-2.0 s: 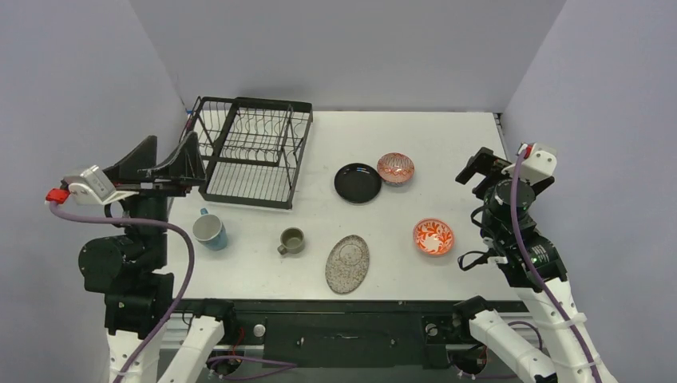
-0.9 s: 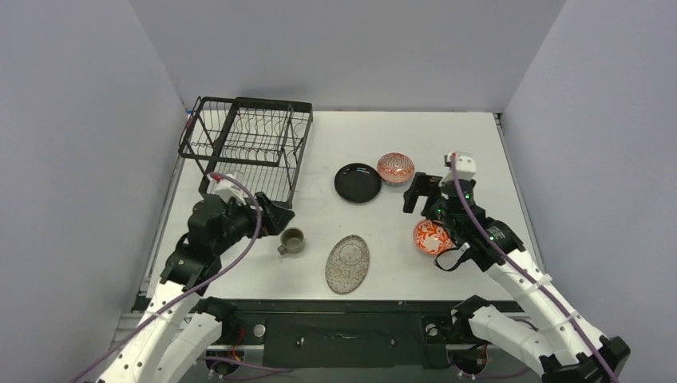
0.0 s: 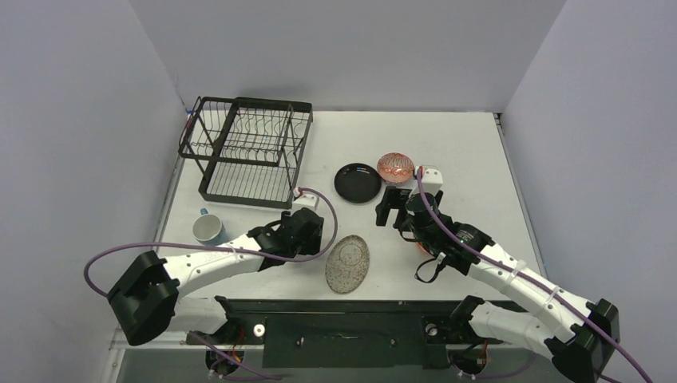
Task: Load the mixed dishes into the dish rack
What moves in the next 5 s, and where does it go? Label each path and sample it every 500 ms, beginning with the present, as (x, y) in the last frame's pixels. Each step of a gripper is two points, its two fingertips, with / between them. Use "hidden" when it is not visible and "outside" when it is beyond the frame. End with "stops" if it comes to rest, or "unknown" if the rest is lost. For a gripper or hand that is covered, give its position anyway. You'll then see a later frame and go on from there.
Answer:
small olive mug: hidden hidden hidden (311, 204) (315, 192) (318, 190) (317, 192) (316, 193) (318, 192) (312, 185) (284, 190)
robot's left gripper: (298, 238)/(315, 242) (301, 238)/(309, 240) (303, 240)/(305, 241) (314, 214)/(316, 214) (319, 182)/(318, 182) (315, 187)/(314, 187) (314, 188)/(313, 188) (313, 187)/(312, 187) (312, 196)/(308, 195) (255, 187)/(277, 187) (209, 192)/(241, 191)
robot's right gripper: (377, 208)/(410, 209) (377, 209)/(409, 210) (376, 210)/(409, 211) (369, 213)/(400, 213) (329, 225)/(347, 214) (328, 214)/(335, 206) (323, 211)/(327, 205) (321, 208)/(323, 205) (324, 208)/(326, 205) (321, 196)/(325, 194) (287, 203)/(291, 200)

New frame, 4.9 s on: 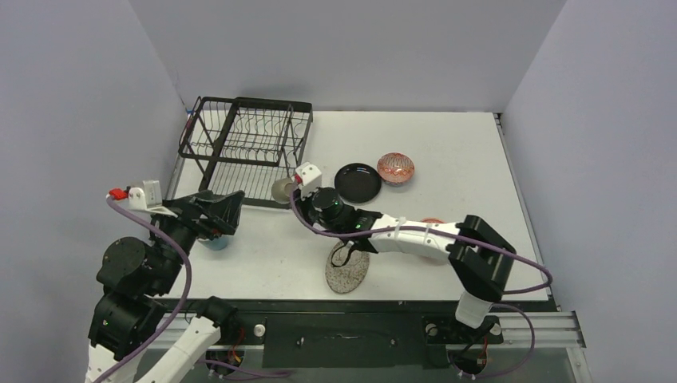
small olive mug: (284, 190) hidden (271, 183) hidden hidden hidden (277, 186) stops
robot's left gripper: (212, 189)/(243, 189) (205, 198)/(239, 198) (204, 199)/(238, 199) (205, 199)/(239, 200) (206, 199)/(240, 200) (211, 202)/(245, 202) (212, 203)/(245, 202) (254, 210)/(283, 211) (316, 264)/(339, 270) (320, 262)/(332, 264) (326, 257)/(333, 259)
robot's right gripper: (293, 203)/(297, 200) (279, 206)/(281, 201) (280, 195)/(281, 190) (283, 191)/(285, 186) (280, 193)/(283, 185) (277, 197)/(283, 184) (286, 205)/(294, 191) (338, 223)/(356, 208) (379, 212)/(403, 208) (387, 214)/(410, 211) (386, 216)/(408, 213)

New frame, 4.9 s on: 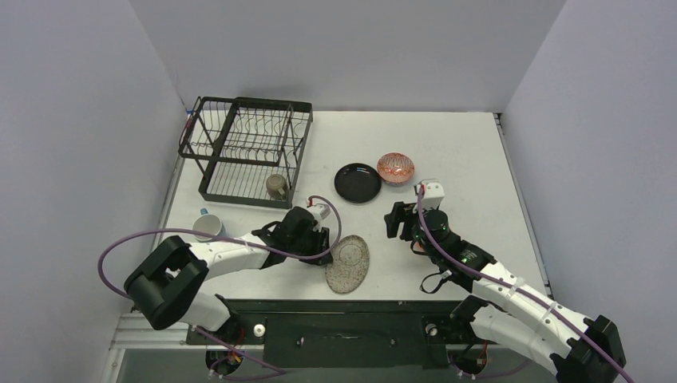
speckled oval plate: (347, 264) (348, 264) (342, 258) (312, 214) (279, 168) (260, 142) hidden hidden hidden hidden hidden
robot's left gripper: (324, 258)/(332, 260) (332, 255)/(334, 256) (327, 249)/(328, 249) (314, 212)/(316, 212) (267, 150)/(269, 151) (217, 111)/(219, 112) (180, 86)/(182, 87) (165, 92)/(166, 92) (172, 94)/(174, 95) (178, 98)/(180, 99) (179, 106)/(180, 107)
robot's right gripper: (386, 216)/(409, 213) (385, 217)/(407, 214) (385, 218)/(408, 214) (387, 216)/(409, 214) (388, 216)/(410, 213) (390, 207)/(413, 203) (381, 201)/(403, 196) stops

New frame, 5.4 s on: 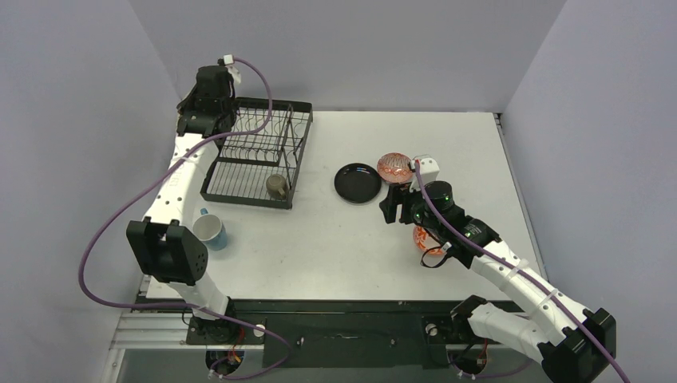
robot's left gripper: (179, 106)/(181, 107) (189, 111)/(190, 112) (185, 110)/(195, 118) (179, 107)/(195, 118) (168, 114)/(188, 118) (174, 122)/(183, 123) (178, 124)/(185, 126) (156, 108)/(197, 111) (217, 131)/(253, 131) (308, 180)/(330, 191) (297, 172)/(321, 186)
robot's right gripper: (381, 204)/(404, 199) (381, 204)/(404, 199) (381, 204)/(403, 199) (381, 204)/(403, 199) (381, 204)/(403, 199) (381, 204)/(403, 199) (381, 205)/(403, 200) (383, 204)/(405, 199) (371, 187)/(393, 191) (370, 194)/(382, 203) (373, 187)/(378, 194)

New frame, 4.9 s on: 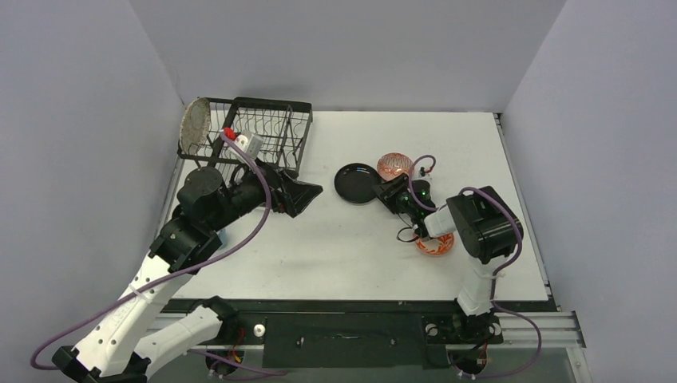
black round plate: (358, 183) (353, 181) (349, 180) (345, 178) (345, 182) (346, 191) (345, 188) (321, 160) hidden hidden hidden
robot's left gripper: (298, 173)/(321, 187) (296, 170)/(320, 183) (294, 169)/(319, 180) (294, 165)/(322, 172) (300, 160)/(330, 166) (317, 177)/(331, 180) (327, 183)/(333, 184) (314, 170)/(316, 170) (250, 113)/(253, 113) (253, 113)/(255, 114) (260, 122)/(263, 122)
robot's right gripper: (373, 187)/(378, 195) (373, 184)/(376, 190) (367, 188)/(368, 190) (365, 185)/(366, 186) (367, 186)/(369, 186) (370, 187)/(371, 187) (369, 183)/(370, 183) (369, 180)/(379, 178) (383, 185)/(398, 187) (388, 189)/(402, 191) (388, 190)/(403, 193)

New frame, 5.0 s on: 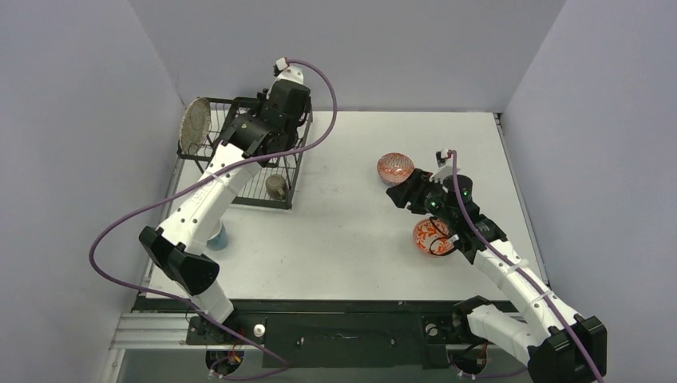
robot's left gripper: (261, 122)/(263, 123) (267, 127)/(269, 127) (260, 128)/(272, 131) (254, 125)/(283, 132) (222, 128)/(264, 132) (193, 179)/(235, 172) (215, 217)/(242, 205) (203, 229)/(219, 213) (208, 219)/(218, 209) (215, 227)/(224, 218) (218, 220)/(220, 219)
robot's right gripper: (389, 191)/(403, 193) (389, 194)/(403, 197) (389, 195)/(404, 197) (389, 196)/(404, 198) (387, 199)/(402, 201) (377, 200)/(394, 202) stops

